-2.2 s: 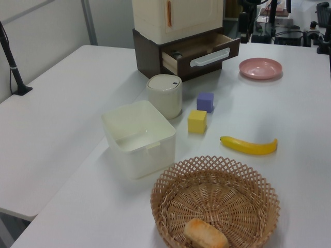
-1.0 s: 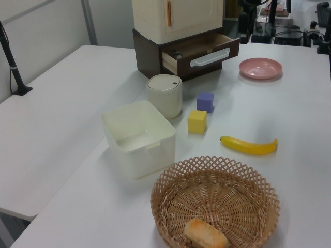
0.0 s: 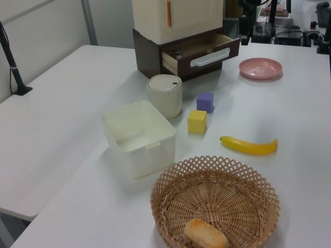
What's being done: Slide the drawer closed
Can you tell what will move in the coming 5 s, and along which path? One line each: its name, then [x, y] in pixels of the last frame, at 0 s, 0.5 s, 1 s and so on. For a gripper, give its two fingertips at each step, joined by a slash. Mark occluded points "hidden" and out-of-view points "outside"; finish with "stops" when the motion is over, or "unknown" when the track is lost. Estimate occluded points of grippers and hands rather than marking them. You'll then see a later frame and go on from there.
brown drawer with white handle: [201, 53] [201, 53] [201, 53] [201, 53] [201, 53] [201, 53] [201, 53] [200, 53] [198, 52] [194, 49] [190, 46]
gripper: [249, 37]/[245, 45] [247, 44]/[247, 44] [246, 45]/[246, 45] [233, 53]/[233, 53] [227, 64]/[227, 64] [218, 77]/[218, 77] [213, 74]/[213, 75] [210, 74]/[210, 74] [207, 71]/[207, 71] [203, 67]/[203, 67] [199, 64]/[199, 64]

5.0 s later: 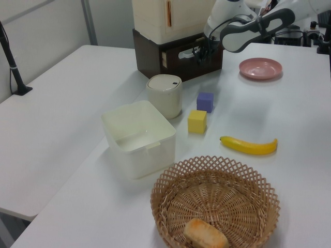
gripper: [199, 64]/[199, 64] [195, 62]/[195, 62] [194, 61]/[193, 61] [194, 61]/[194, 61] [193, 59]/[193, 59] [193, 59]/[193, 59] [189, 58]/[189, 58] [192, 59]/[192, 59] [207, 62]/[207, 62] [228, 51]/[226, 53] [238, 47]/[230, 57]

